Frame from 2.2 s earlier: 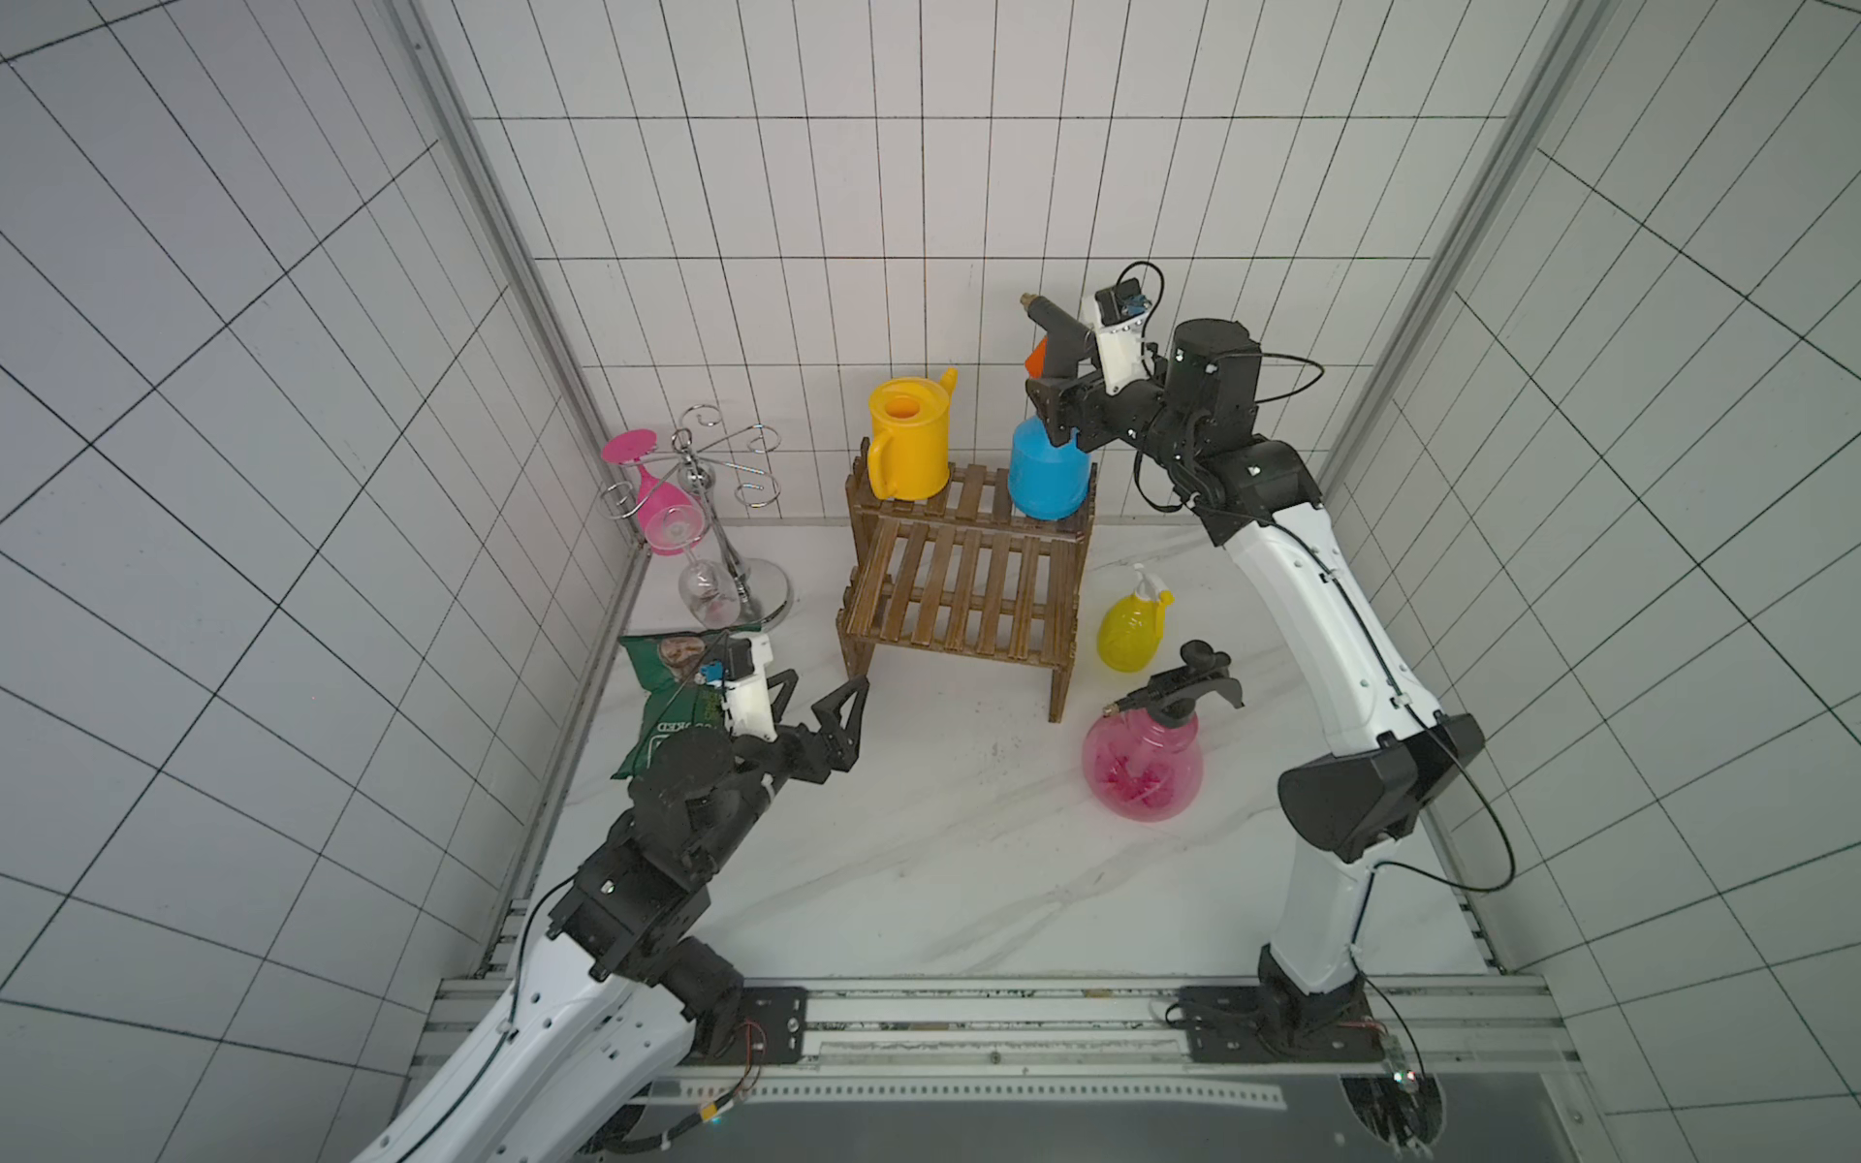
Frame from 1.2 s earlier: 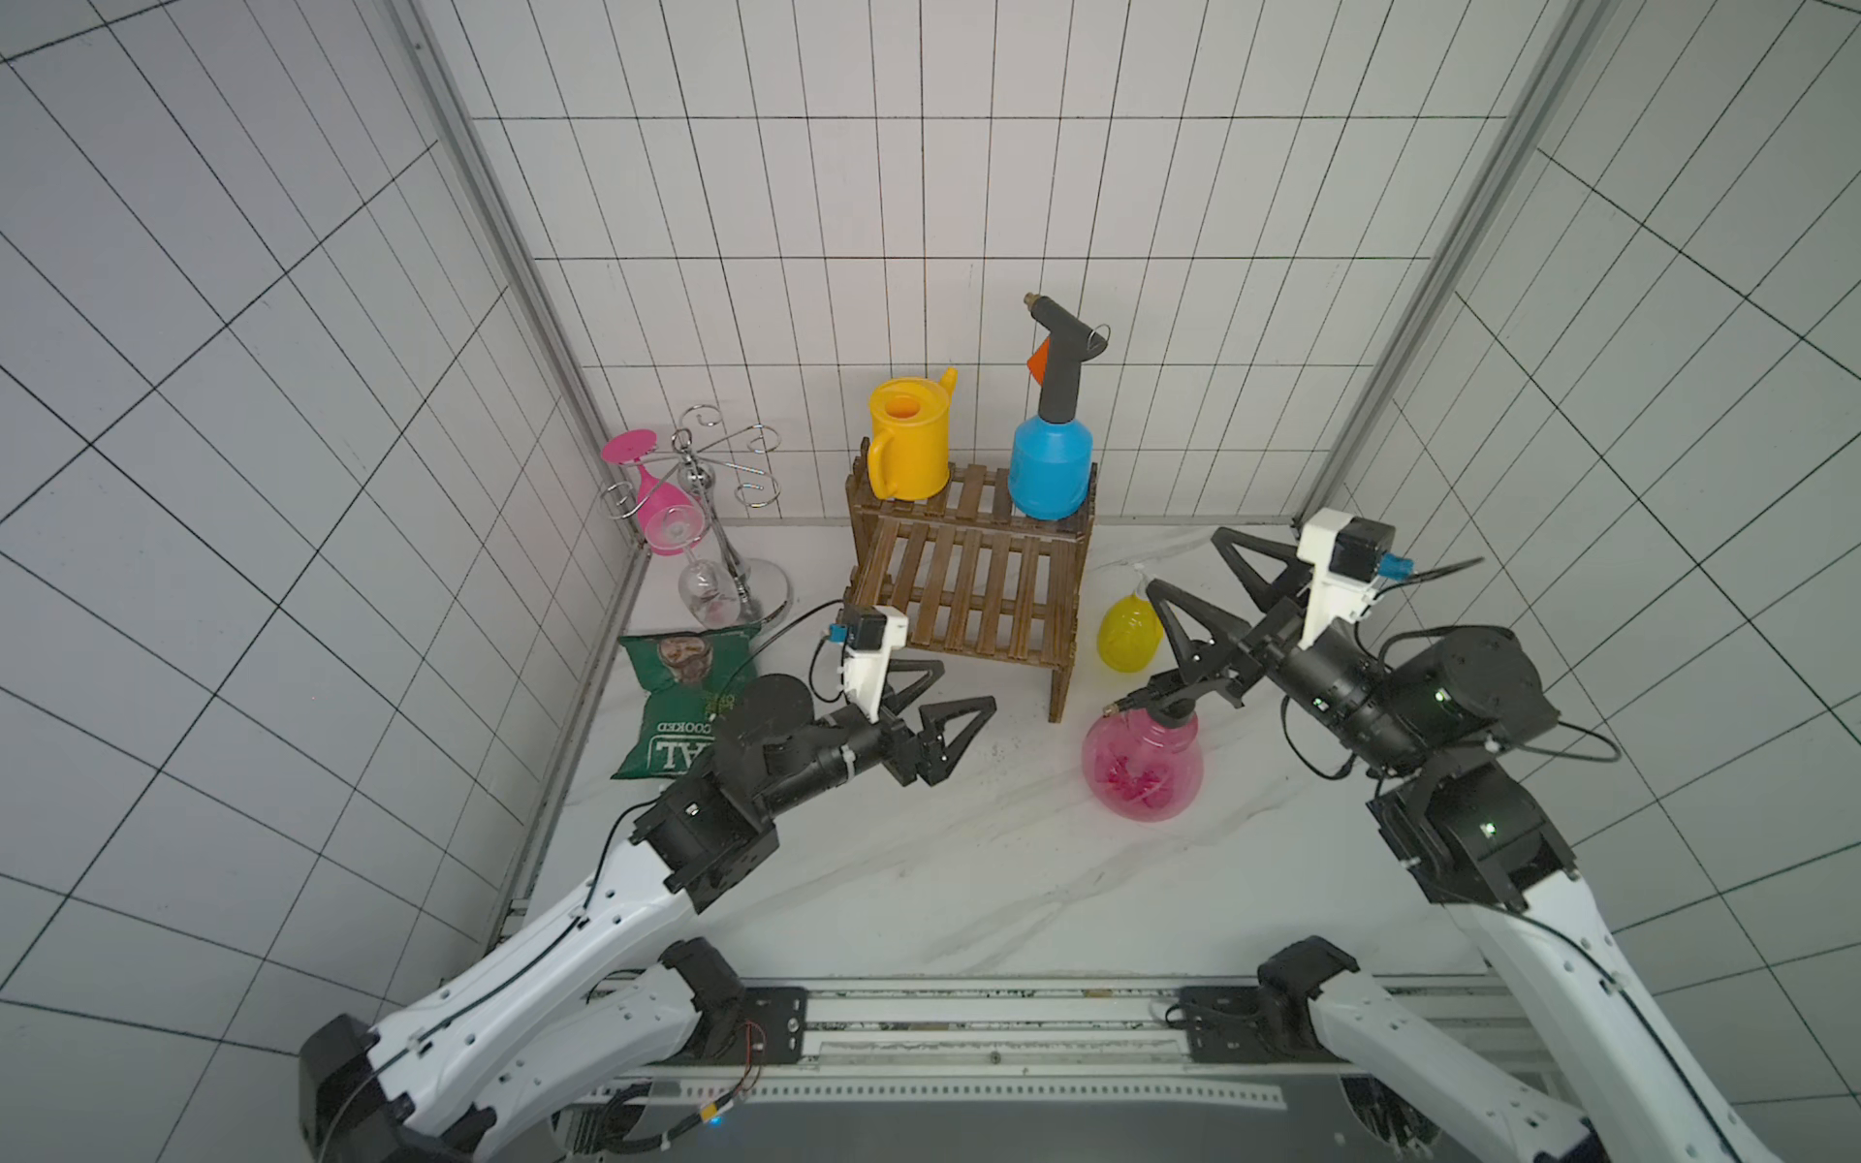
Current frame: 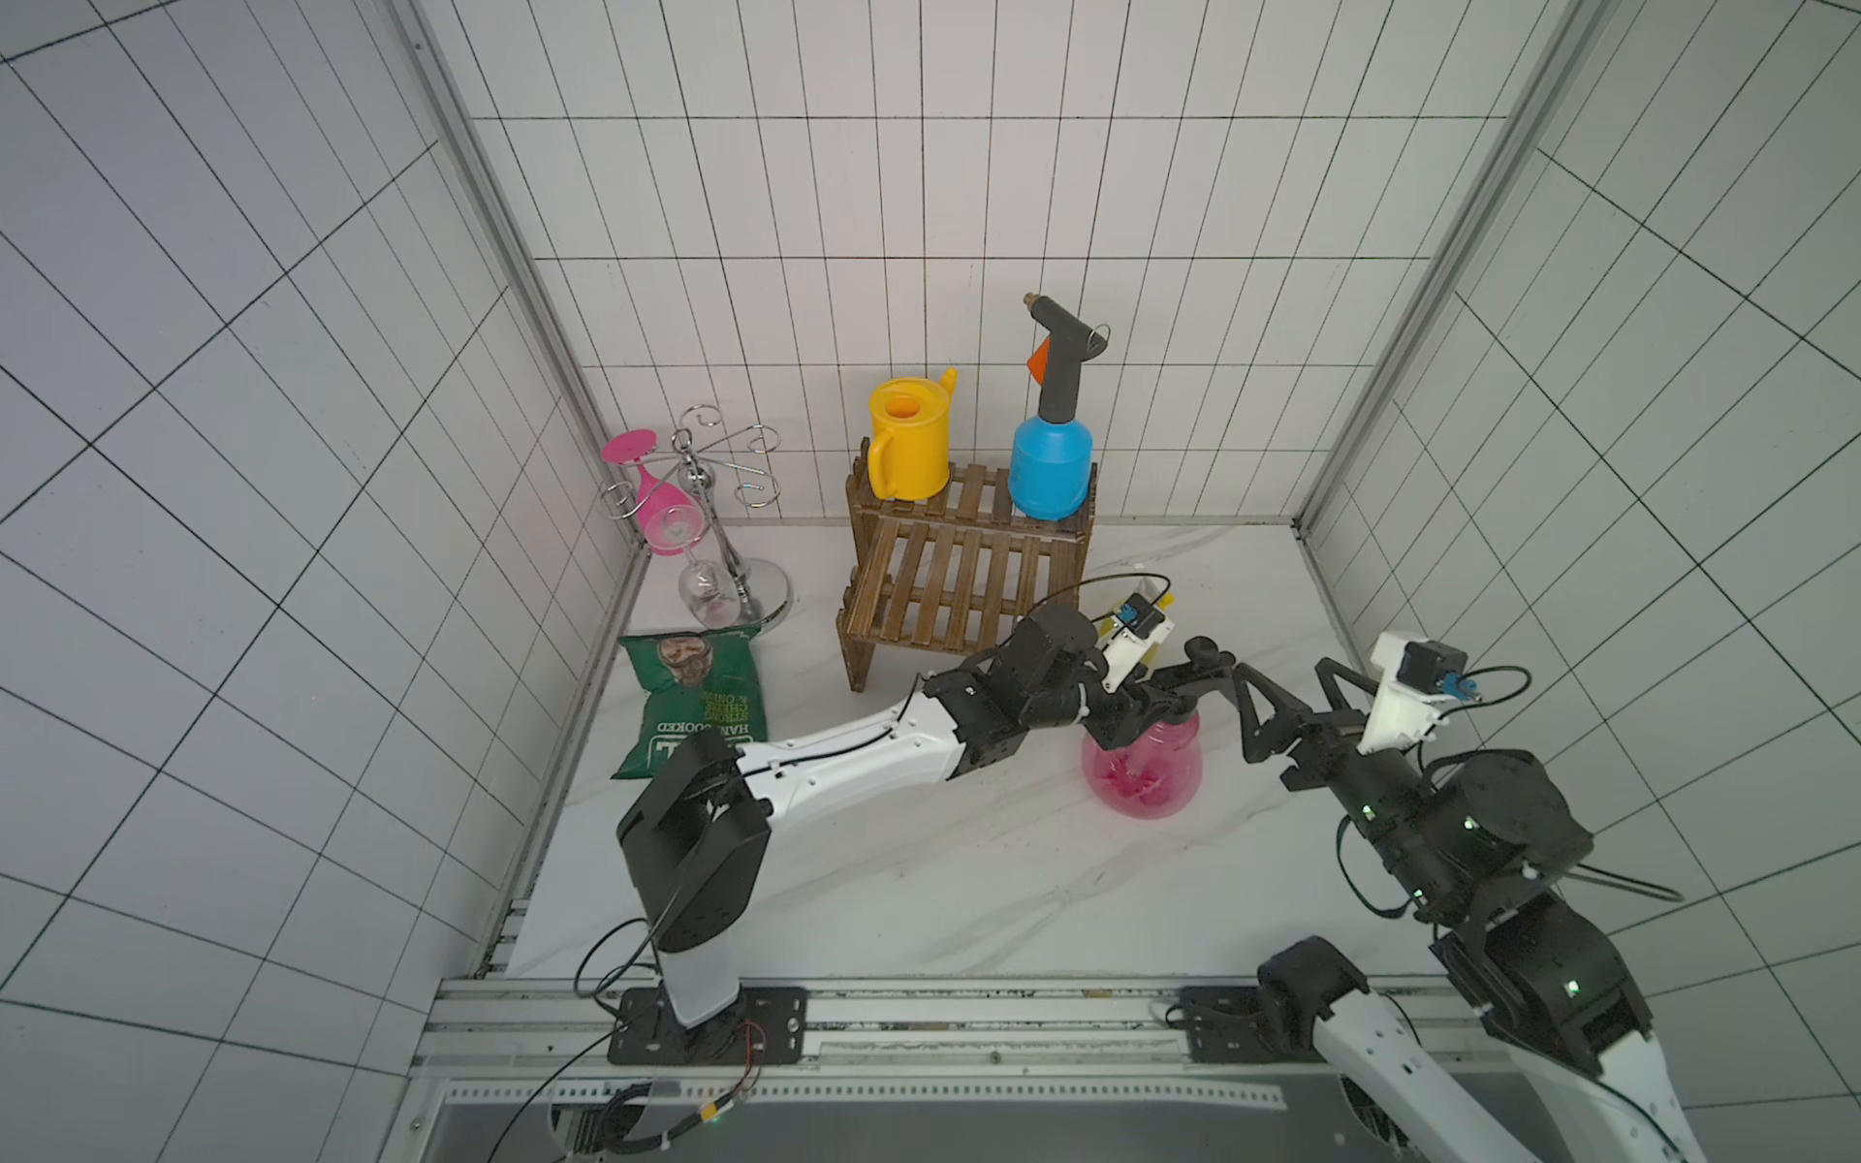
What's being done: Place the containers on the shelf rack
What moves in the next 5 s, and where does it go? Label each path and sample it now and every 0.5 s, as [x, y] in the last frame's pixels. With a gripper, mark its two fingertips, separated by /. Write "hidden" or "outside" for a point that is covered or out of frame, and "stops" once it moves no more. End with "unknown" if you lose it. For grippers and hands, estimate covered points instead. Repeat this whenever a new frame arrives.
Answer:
pink pump sprayer: [1152, 741] [1154, 741] [1172, 765] [1056, 771] [930, 785] [942, 808] [960, 773] [971, 788] [971, 753] [951, 603] [909, 573]
robot's left gripper: [1148, 673]/[1177, 704] [1170, 680]/[1193, 710] [1180, 693]/[1193, 714] [1047, 691]/[1056, 713] [923, 722]/[930, 750] [931, 736]/[936, 765] [932, 702]/[937, 730] [933, 679]/[942, 736] [787, 582]/[863, 636] [723, 645]/[801, 634] [703, 649]/[784, 635]
robot's right gripper: [1233, 667]/[1313, 662] [1231, 666]/[1311, 661] [1227, 666]/[1308, 660] [1193, 674]/[1268, 646] [1064, 736]/[1084, 667] [1018, 769]/[1019, 686] [1006, 759]/[1005, 703] [1009, 747]/[1007, 721] [1015, 720]/[1019, 698] [986, 576]/[1002, 561] [925, 544]/[940, 527]

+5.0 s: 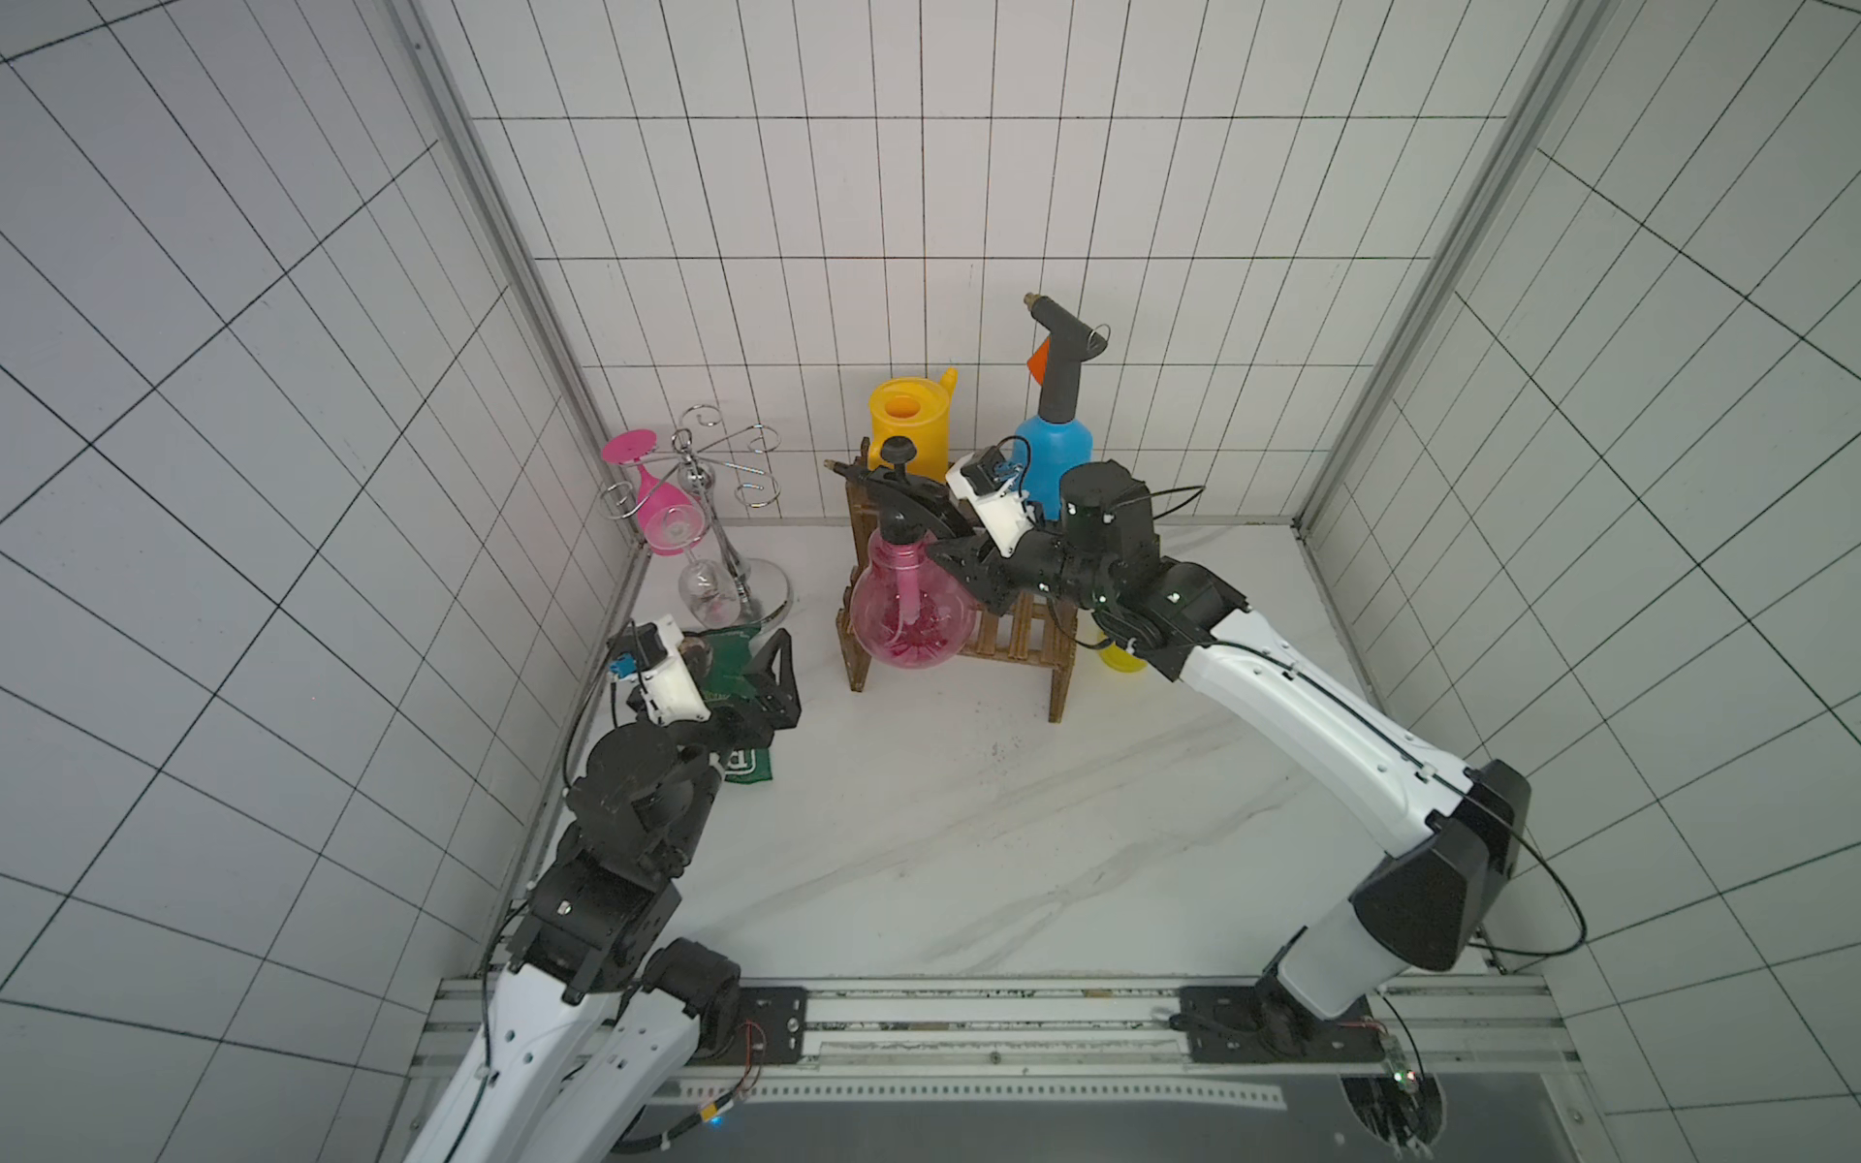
pink pump sprayer: [910, 576] [896, 535] stops
robot's left gripper: [703, 649]/[784, 635] [701, 648]/[783, 636] [703, 649]/[785, 637] [703, 648]/[785, 636] [704, 646]/[786, 634] [706, 645]/[787, 633] [715, 643]/[795, 633] [757, 635]/[829, 636] [805, 641]/[866, 638] [808, 655]/[862, 635] [801, 663]/[854, 637]
robot's right gripper: [928, 546]/[943, 529] [916, 500]/[929, 484] [910, 504]/[923, 489] [909, 504]/[921, 489] [906, 498]/[923, 478] [904, 509]/[936, 470] [929, 530]/[966, 482] [995, 600]/[1033, 541] [1102, 690]/[1165, 640] [1164, 703]/[1241, 686] [1173, 700]/[1250, 693]

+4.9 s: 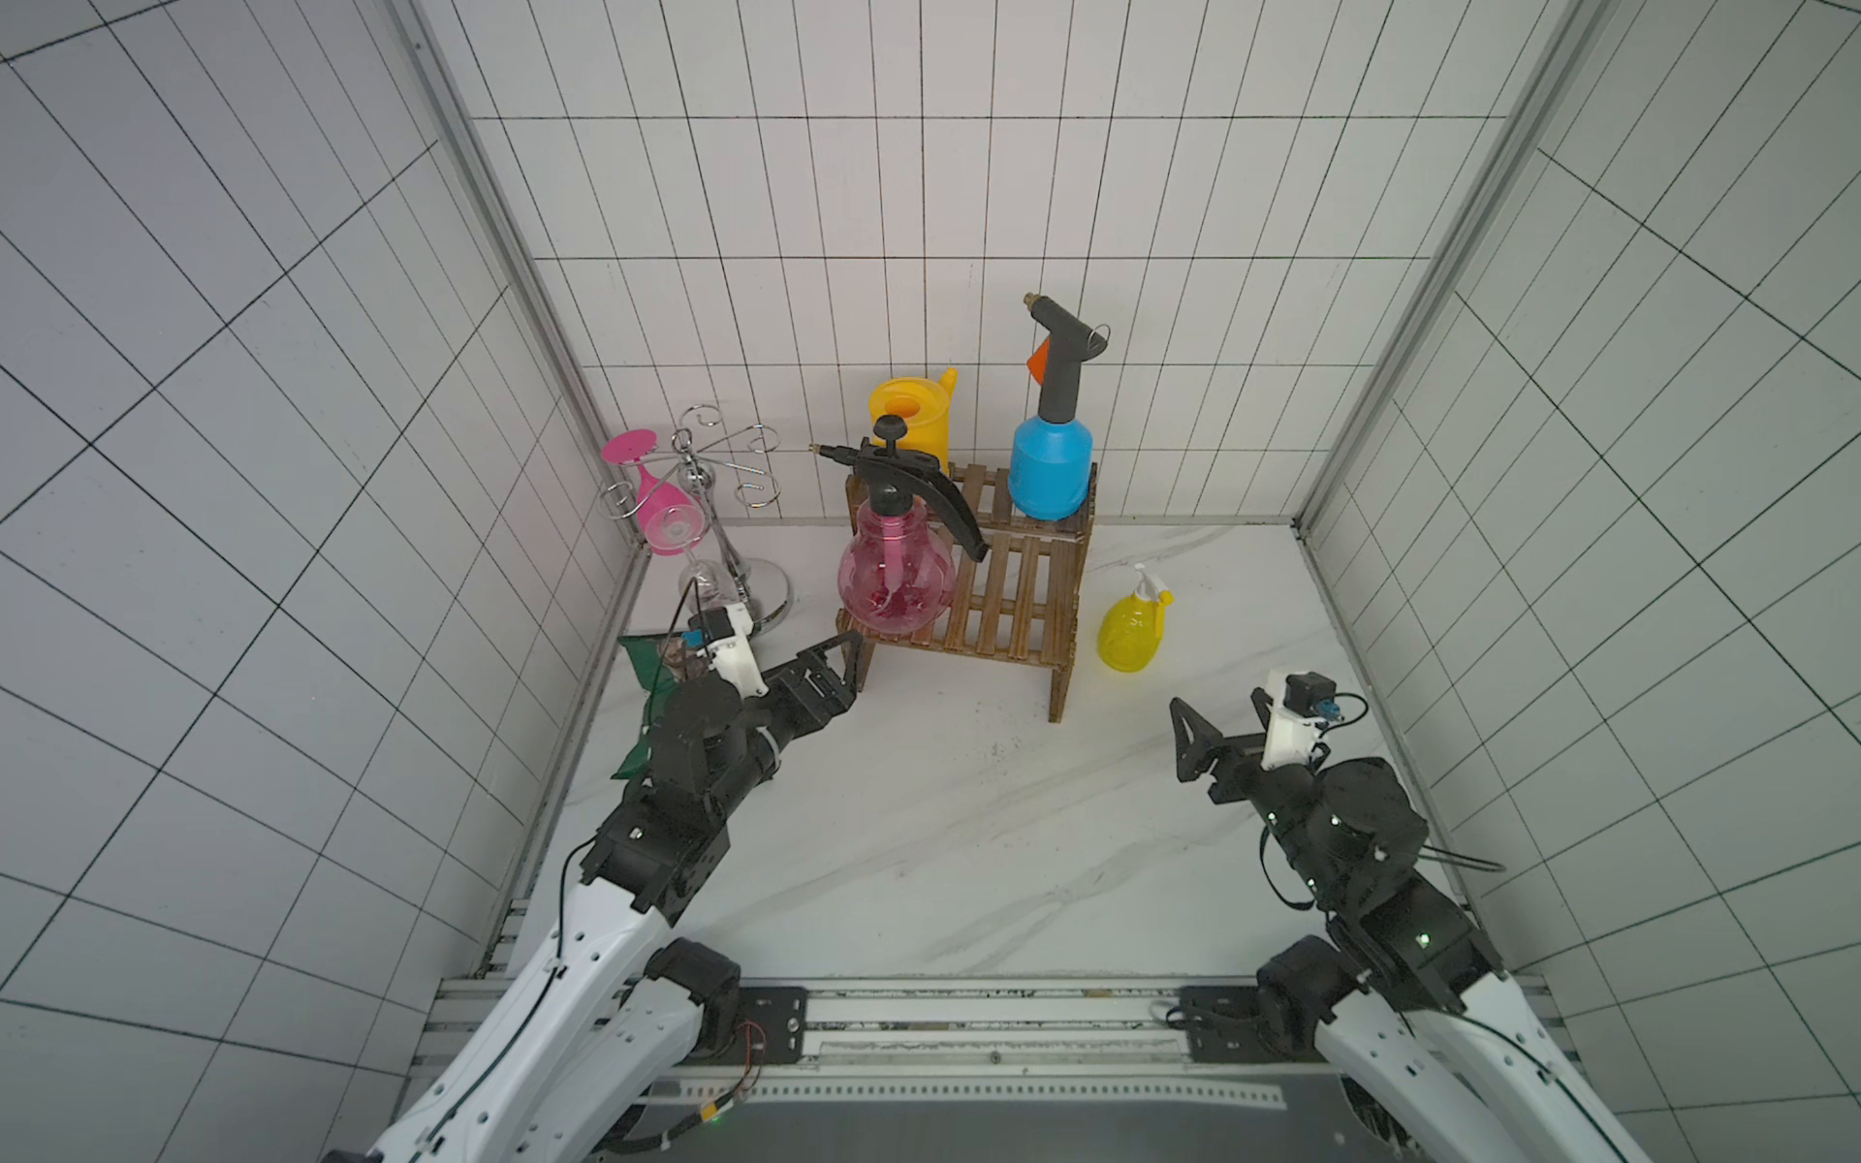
yellow spray bottle: [1134, 625] [1134, 625] [1134, 625] [1134, 625] [1134, 625] [1134, 625] [1131, 619] [1131, 641] [1109, 652] [1065, 669] [1037, 722]
robot's left gripper: [803, 662]/[855, 637] [791, 669]/[851, 651] [775, 667]/[845, 666] [766, 666]/[839, 670] [765, 669]/[838, 672] [763, 669]/[837, 672] [763, 669]/[837, 672] [765, 670]/[839, 672] [776, 676]/[846, 676] [775, 677]/[845, 676] [912, 699]/[955, 780]
robot's right gripper: [1173, 702]/[1250, 693] [1167, 680]/[1240, 678] [1170, 624]/[1234, 640] [1161, 594]/[1219, 614] [1144, 577]/[1188, 588] [1138, 586]/[1170, 592] [1145, 593]/[1155, 594] [1181, 626]/[1192, 625] [1152, 685]/[1159, 677] [1117, 625]/[1123, 617] [1081, 693]/[1084, 680]

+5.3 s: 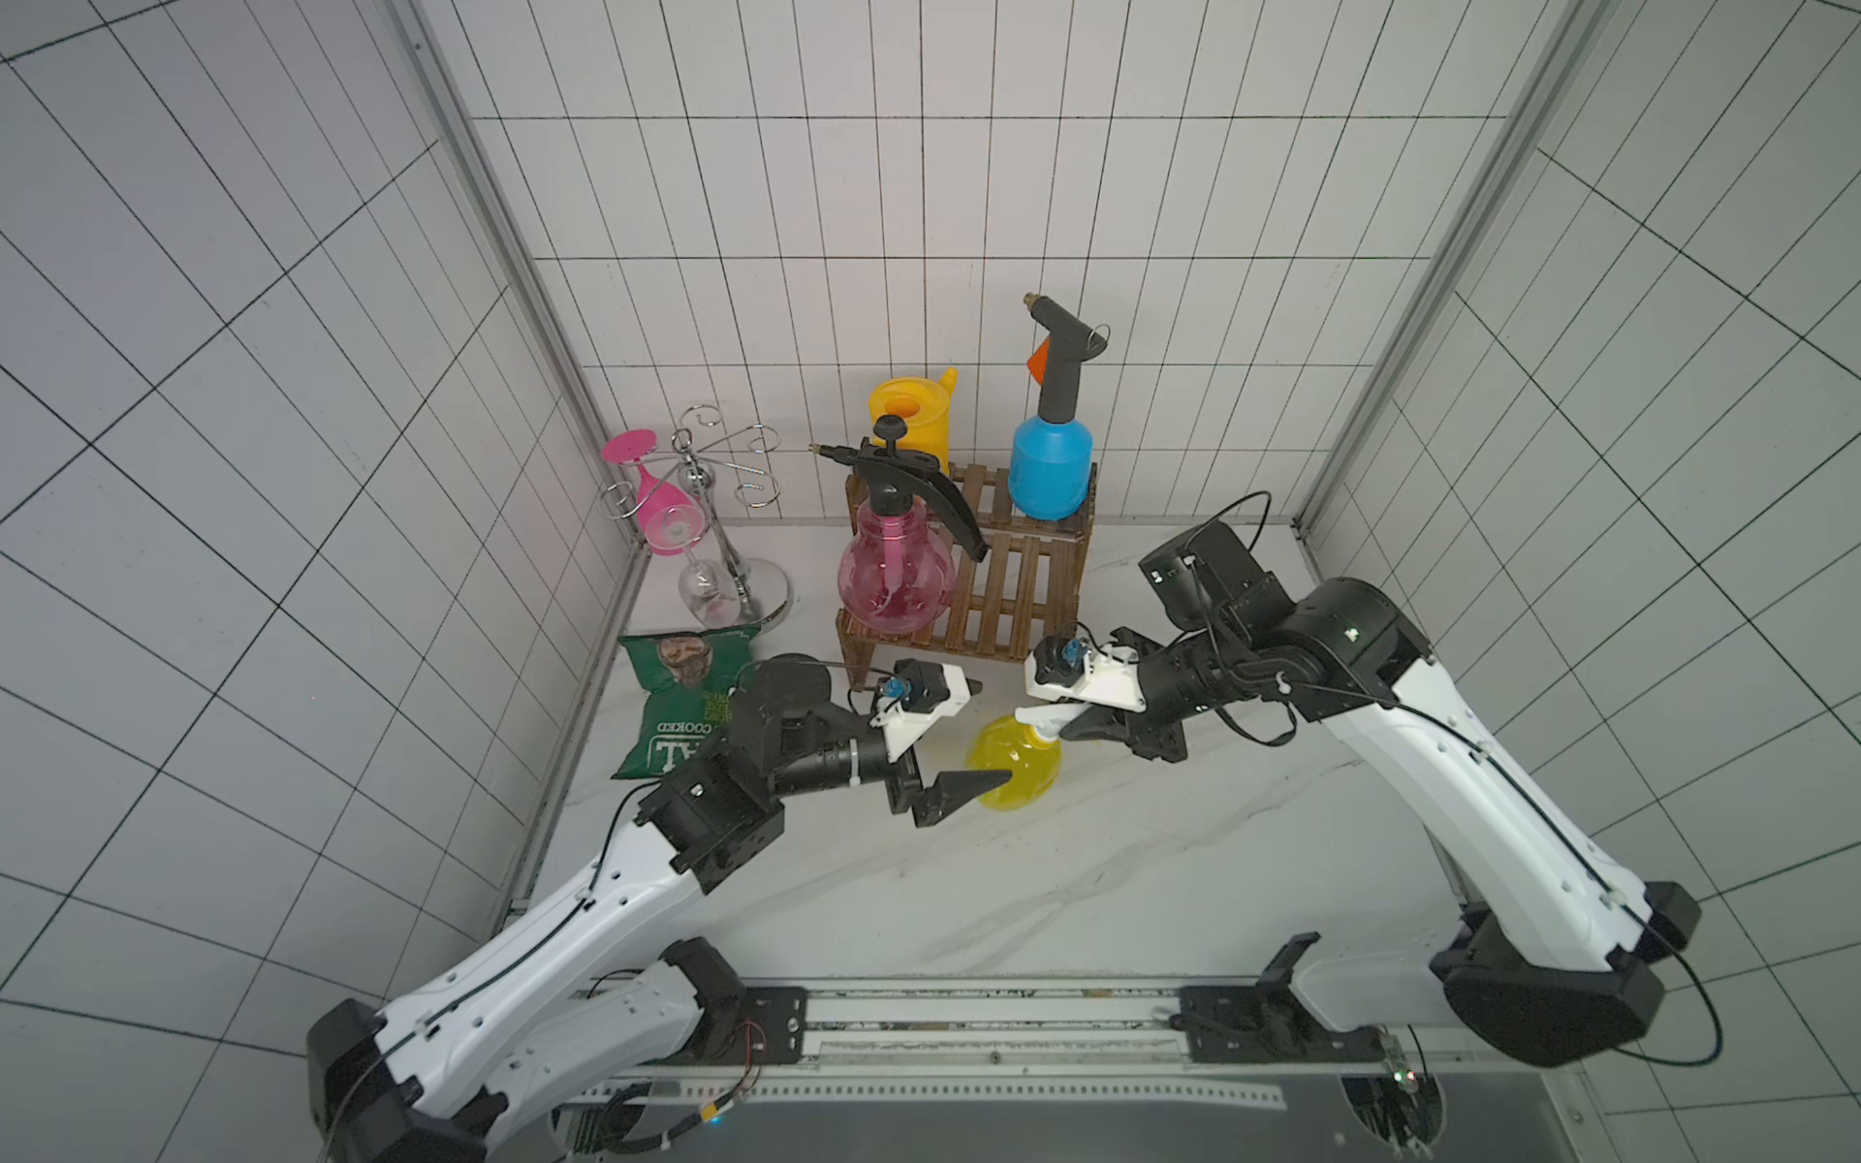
yellow spray bottle: [1021, 753] [1015, 770] [1012, 776] [1031, 838] [1085, 805] [1086, 806] [1090, 808] [1094, 808] [1068, 788] [1014, 740] [1021, 710]
robot's left gripper: [981, 689]/[1007, 773] [1026, 720]/[1032, 759] [1029, 741]/[1031, 753] [1007, 733]/[1008, 737] [939, 726]/[966, 788] [1028, 784]/[1039, 880] [1078, 772]/[1076, 859] [1072, 781]/[1065, 859] [1056, 795]/[1057, 862] [965, 734]/[992, 795] [983, 699]/[1017, 764]
robot's right gripper: [1063, 735]/[1062, 721] [1057, 752]/[1055, 737] [1058, 758]/[1055, 742] [1059, 737]/[1060, 736] [1088, 735]/[1115, 708] [1147, 711]/[1195, 744] [1198, 703]/[1232, 753] [1213, 695]/[1247, 748] [1215, 697]/[1252, 748] [1196, 649]/[1222, 689] [1126, 628]/[1146, 663]

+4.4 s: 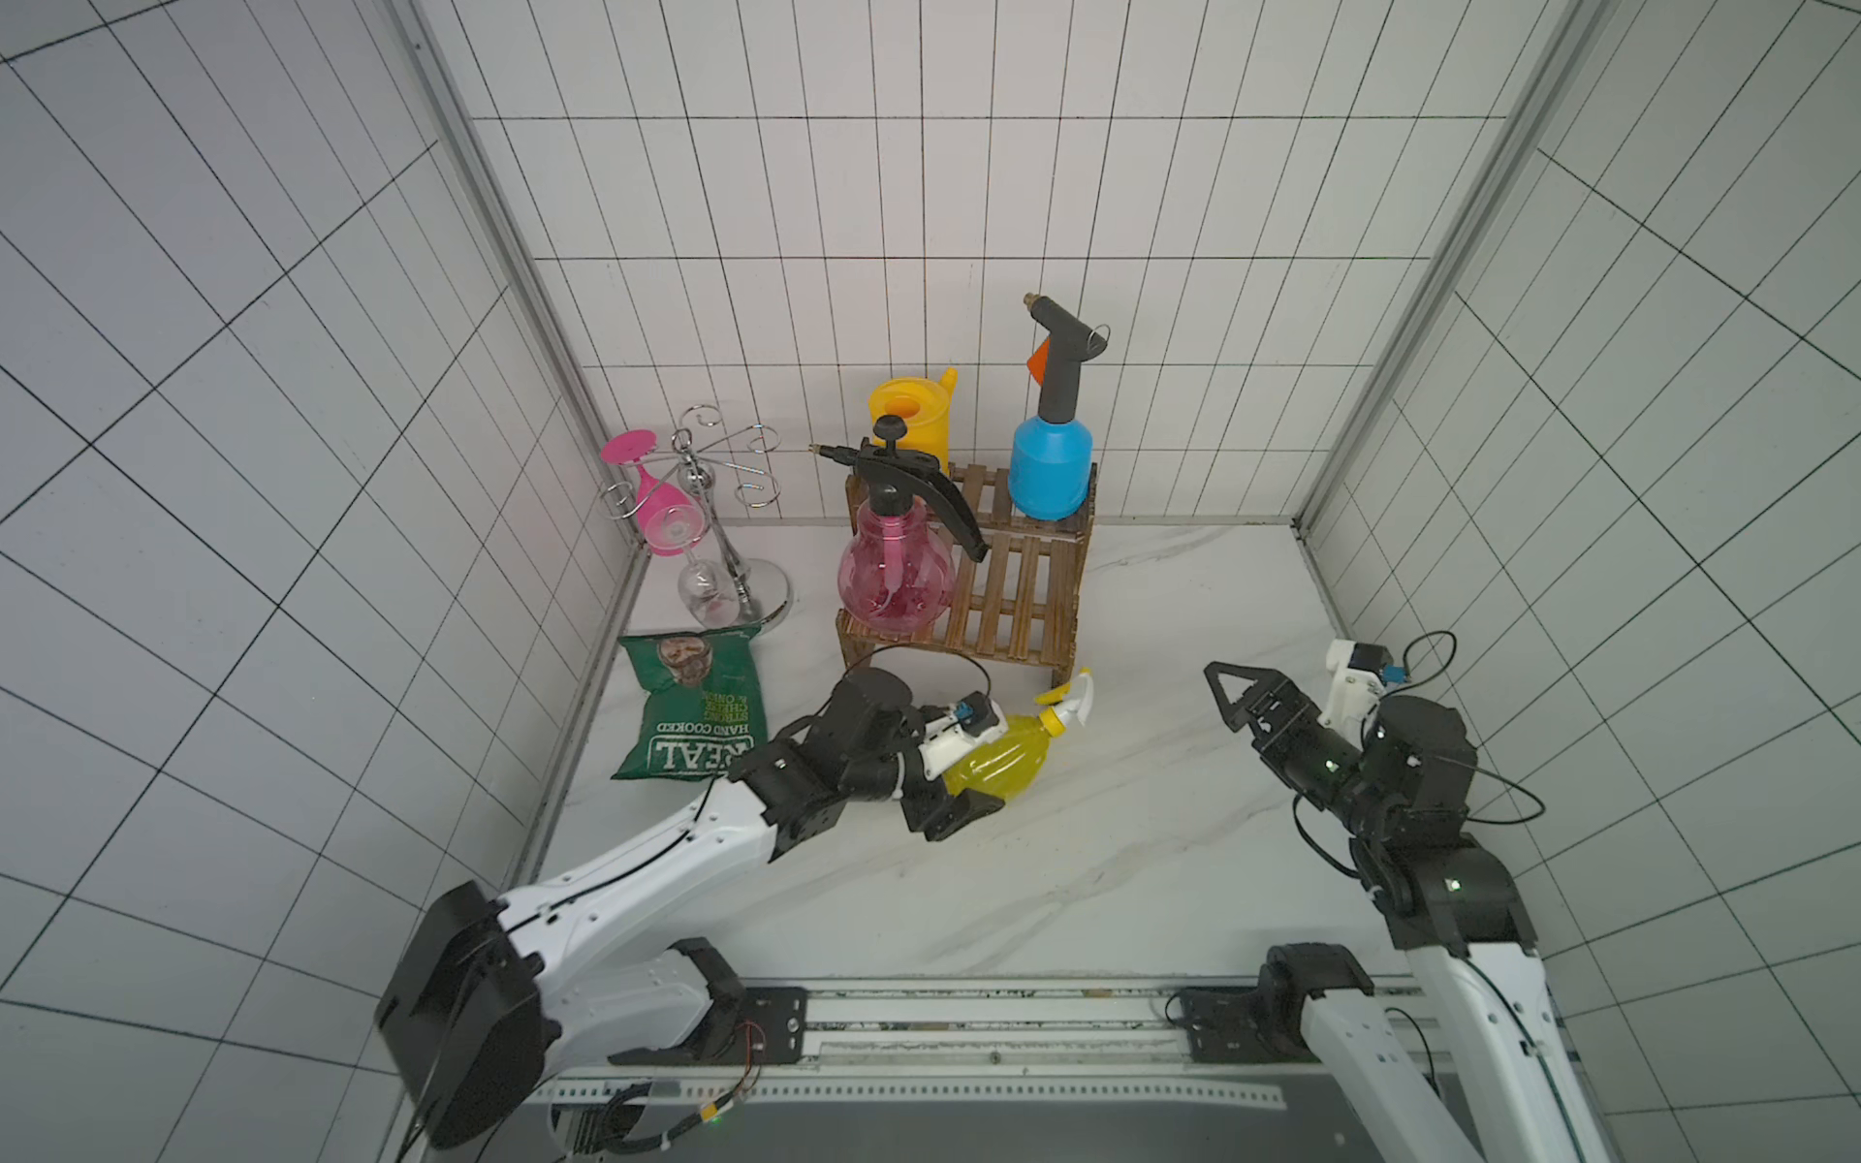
yellow spray bottle: [1012, 747] [1021, 712] [1021, 704] [1021, 703] [1026, 699] [1061, 700] [1081, 684] [1060, 630] [1047, 599] stops
robot's left gripper: [975, 745]/[1000, 805] [978, 704]/[1011, 770] [977, 695]/[1011, 757] [975, 692]/[1011, 752] [980, 690]/[1018, 751] [950, 686]/[1002, 765] [843, 691]/[912, 713] [822, 688]/[892, 700] stops
robot's right gripper: [1206, 667]/[1243, 707] [1133, 622]/[1148, 654] [1088, 650]/[1115, 676] [1082, 636]/[1096, 647] [1084, 620]/[1092, 626] [1113, 630]/[1122, 633] [1083, 612]/[1091, 605] [1059, 559]/[1067, 553] [1049, 529]/[1057, 523] [1040, 522]/[1048, 516] [1034, 524]/[1042, 518]

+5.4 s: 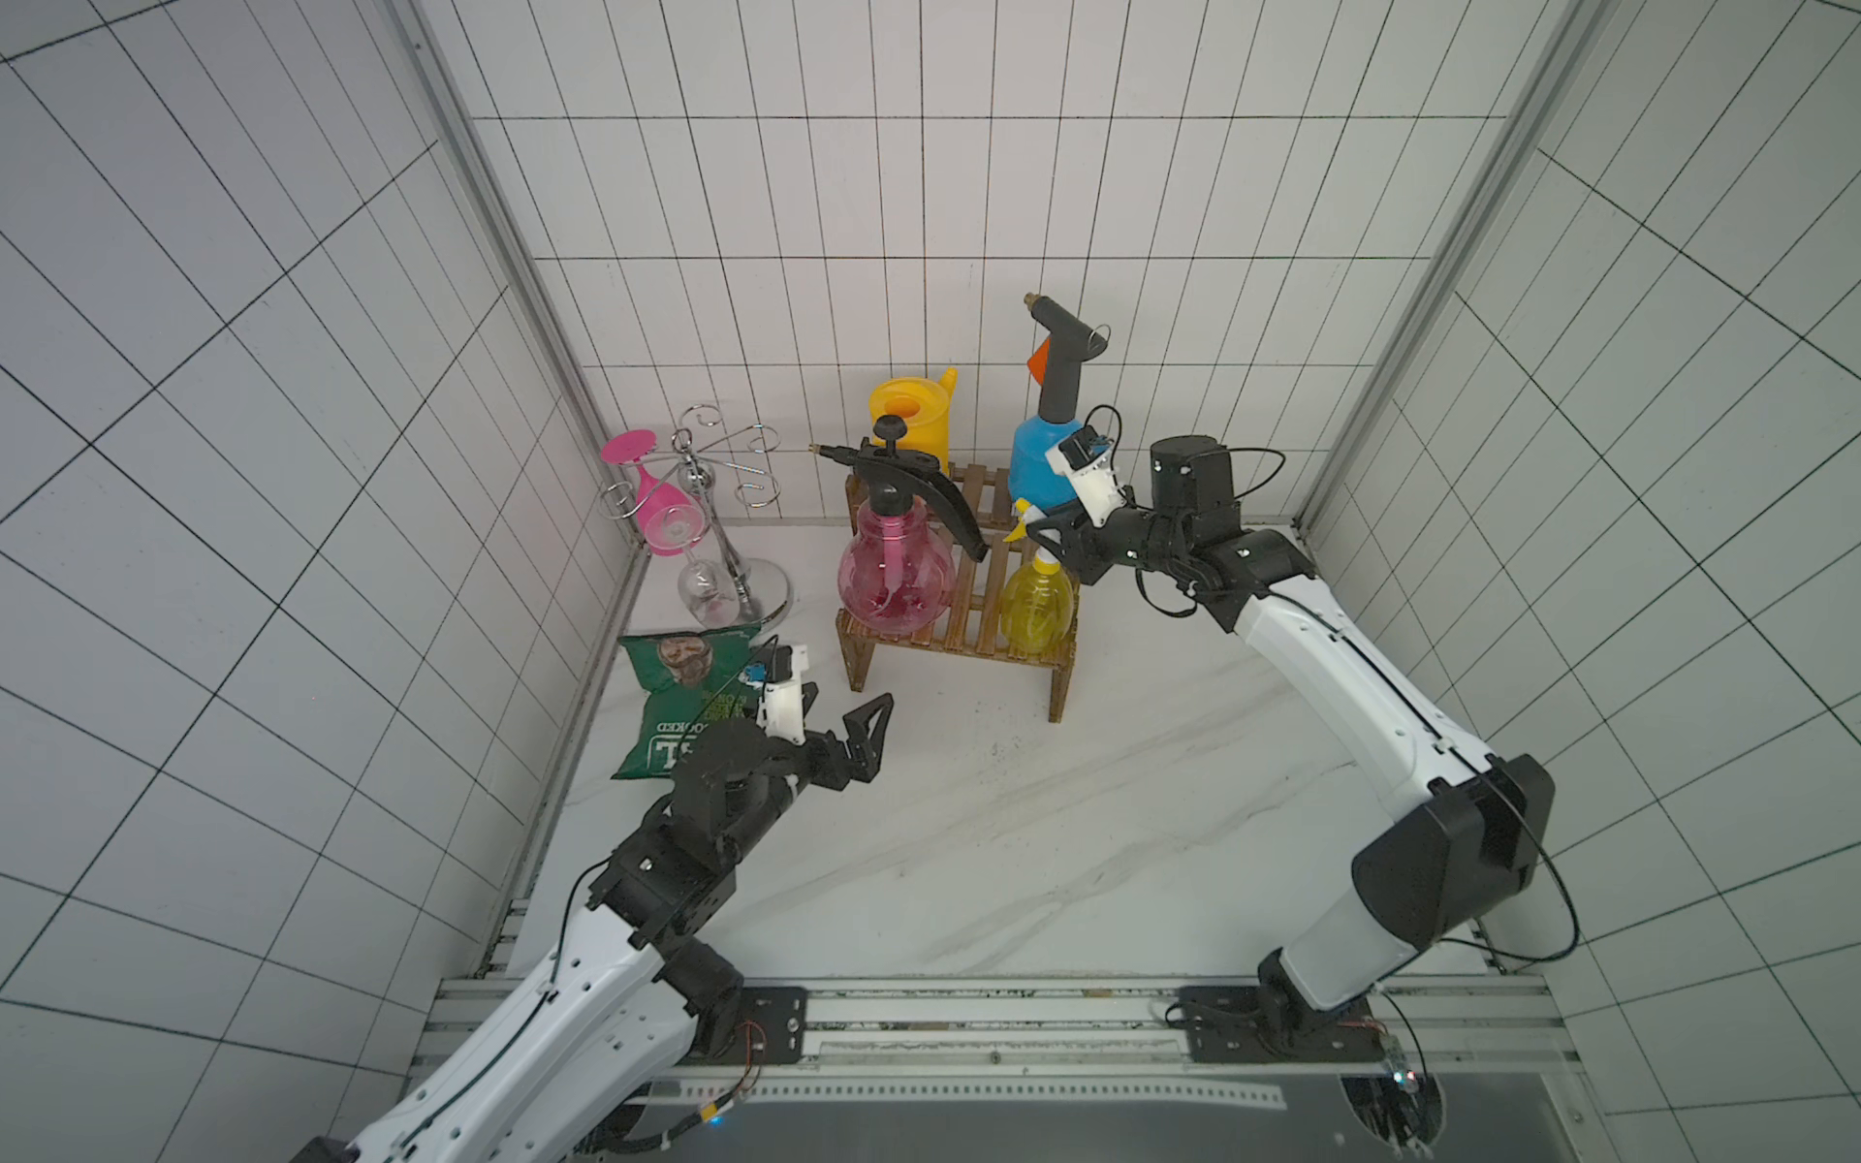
robot's left gripper: [816, 687]/[887, 699] [816, 687]/[886, 699] [815, 686]/[886, 698] [812, 684]/[883, 698] [804, 690]/[877, 704] [799, 693]/[873, 706] [778, 697]/[856, 707] [684, 693]/[765, 681] [690, 690]/[756, 675] [711, 661]/[777, 653] [711, 664]/[777, 656]
robot's right gripper: [1029, 528]/[1041, 517] [1021, 534]/[1046, 513] [1022, 531]/[1057, 503] [1061, 562]/[1100, 530] [1206, 650]/[1291, 654] [1292, 714]/[1363, 762] [1236, 684]/[1307, 706] [1234, 668]/[1305, 688] [1233, 669]/[1305, 688] [1233, 670]/[1304, 688] [1243, 694]/[1315, 716]

